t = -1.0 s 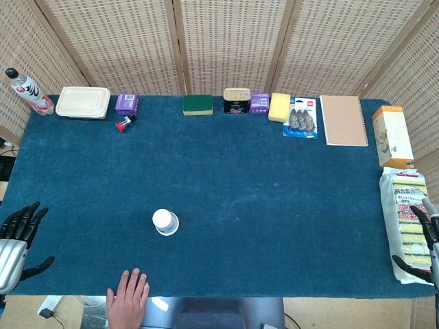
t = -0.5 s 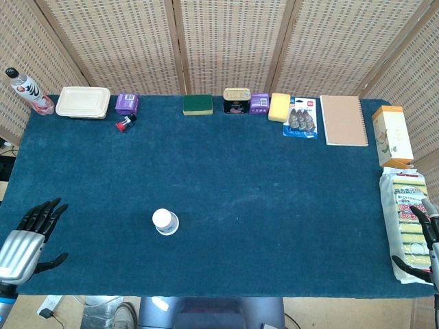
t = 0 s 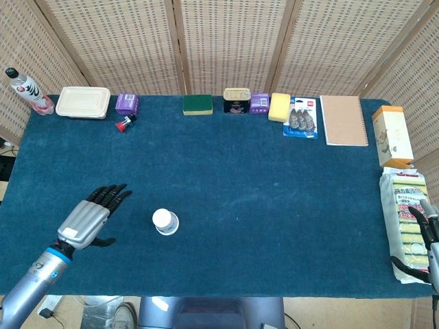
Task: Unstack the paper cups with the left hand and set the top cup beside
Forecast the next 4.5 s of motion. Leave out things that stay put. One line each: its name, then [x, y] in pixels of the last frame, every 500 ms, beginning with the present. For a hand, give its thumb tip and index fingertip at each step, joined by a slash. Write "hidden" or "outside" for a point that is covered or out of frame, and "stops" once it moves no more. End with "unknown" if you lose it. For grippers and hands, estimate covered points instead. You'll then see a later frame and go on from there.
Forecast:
white paper cup: [165, 221] [165, 221] [165, 221] [165, 221] [165, 221] [162, 213] [140, 200] [134, 209] [139, 216] [141, 217]
left robot hand: [115, 240]/[132, 191] [141, 234]/[162, 191] [154, 230]/[170, 198] [160, 230]/[171, 206] [159, 229]/[171, 206] [153, 223]/[165, 200] [131, 211]/[140, 187] [127, 217]/[135, 195] [131, 224]/[140, 203] [134, 224]/[143, 204]

